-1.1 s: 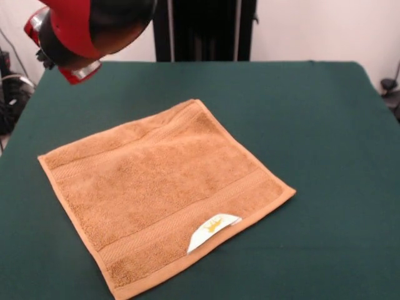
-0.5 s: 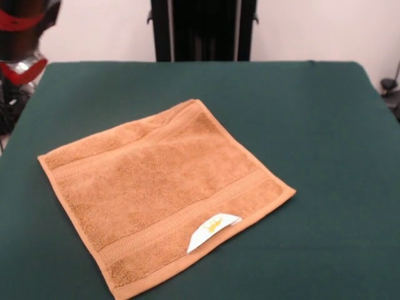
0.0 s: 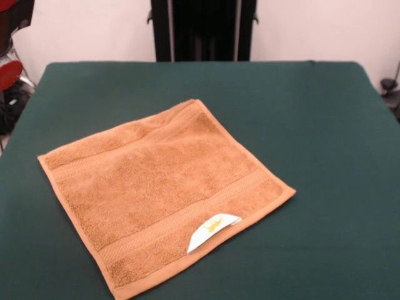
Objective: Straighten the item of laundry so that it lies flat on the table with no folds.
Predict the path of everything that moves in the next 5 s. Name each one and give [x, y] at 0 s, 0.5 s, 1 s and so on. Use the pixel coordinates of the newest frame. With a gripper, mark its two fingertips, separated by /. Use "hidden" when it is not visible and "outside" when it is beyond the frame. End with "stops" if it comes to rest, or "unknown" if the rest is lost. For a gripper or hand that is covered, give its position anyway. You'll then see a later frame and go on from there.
orange towel: [159, 189] [159, 189] [159, 189] [159, 189] [159, 189] [159, 189] [159, 189] [159, 189] [159, 189] [157, 194] [153, 207]
gripper: outside [13, 127]/[13, 127] [53, 128]/[53, 128] [81, 129]/[81, 129] [90, 145]/[90, 145] [85, 182]/[85, 182] [110, 204]/[110, 204] [132, 223]/[132, 223] [132, 242]/[132, 242] [137, 255]/[137, 255] [132, 285]/[132, 285]

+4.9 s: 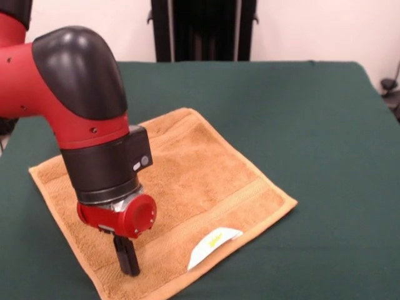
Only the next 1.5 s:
orange towel: [154, 204] [149, 218] stops
gripper: [134, 275]/[134, 275] outside [133, 292]/[133, 292] [148, 139]/[148, 139]

